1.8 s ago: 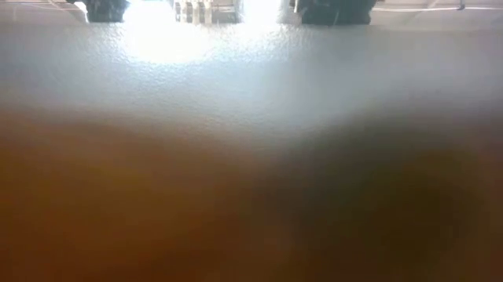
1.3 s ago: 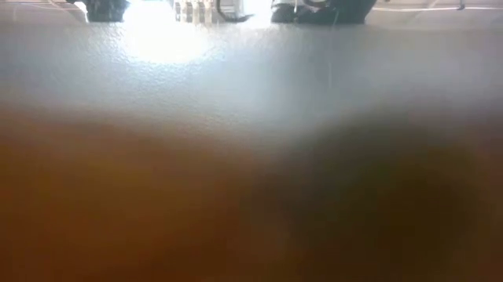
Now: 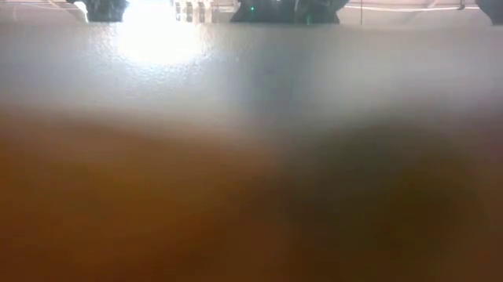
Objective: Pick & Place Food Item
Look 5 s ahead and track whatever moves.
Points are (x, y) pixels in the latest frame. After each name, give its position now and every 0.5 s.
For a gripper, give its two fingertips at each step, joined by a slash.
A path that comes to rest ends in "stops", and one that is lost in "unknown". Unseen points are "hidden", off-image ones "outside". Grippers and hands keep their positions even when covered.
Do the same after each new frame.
right gripper: outside outside outside outside outside outside outside (283, 25)/(303, 28) (271, 23)/(286, 24) outside outside

